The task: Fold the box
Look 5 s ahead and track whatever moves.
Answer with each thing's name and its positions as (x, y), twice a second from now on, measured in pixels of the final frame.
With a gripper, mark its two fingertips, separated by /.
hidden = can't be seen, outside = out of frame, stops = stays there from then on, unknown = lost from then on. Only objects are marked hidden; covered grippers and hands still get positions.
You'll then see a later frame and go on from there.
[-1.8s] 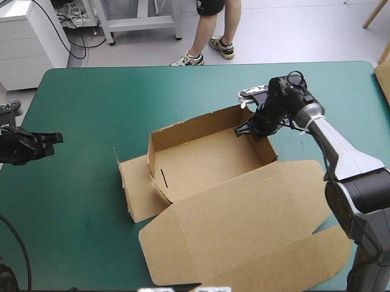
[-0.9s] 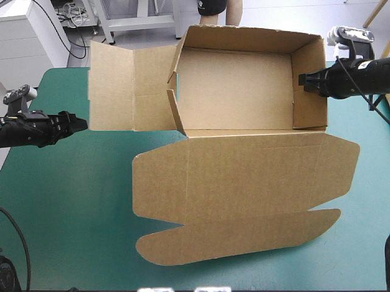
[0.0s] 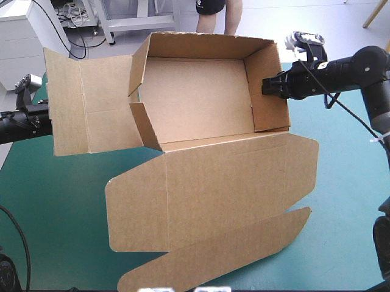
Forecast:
brown cardboard box: (196, 151) (196, 163) (190, 174) (183, 183) (172, 190) (161, 197) (155, 201) (158, 201) (180, 200) (196, 203) (199, 204)
left gripper: (94, 109)/(94, 114) (93, 109)/(93, 114) (96, 109)/(96, 114) (116, 113)/(116, 117) (111, 130)/(111, 134) (102, 146)/(99, 149) (89, 154)/(81, 156) (92, 152)/(85, 153) (124, 143)/(117, 144) (147, 142)/(140, 142) (154, 144)/(146, 143)
right gripper: (266, 90)/(273, 90) (246, 98)/(253, 98) (226, 107)/(233, 107) (218, 112)/(225, 111) (206, 119)/(213, 118) (195, 127)/(203, 125) (189, 132)/(196, 130) (195, 133)/(202, 132) (224, 134)/(231, 133) (245, 141)/(251, 140) (249, 145)/(257, 145)

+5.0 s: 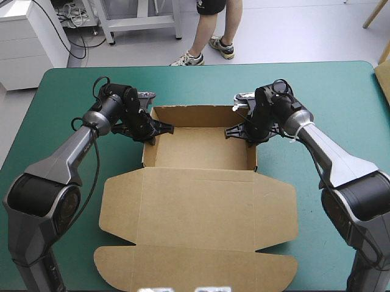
brown cardboard box: (199, 204) (199, 204) (199, 204) (199, 204) (199, 204) (206, 208) (260, 185) (338, 176) (347, 185) stops
left gripper: (154, 144)/(146, 143) (163, 136)/(141, 134) (155, 110)/(138, 110) (135, 103)/(119, 106) (109, 149)/(99, 157) (97, 200)/(92, 208) (96, 225)/(93, 230) (98, 236)/(95, 241) stops
right gripper: (249, 145)/(257, 145) (246, 139)/(263, 136) (248, 124)/(267, 121) (247, 125)/(267, 123) (241, 142)/(262, 141) (246, 147)/(257, 145) (308, 127)/(315, 126) outside outside outside (385, 113)/(389, 113)

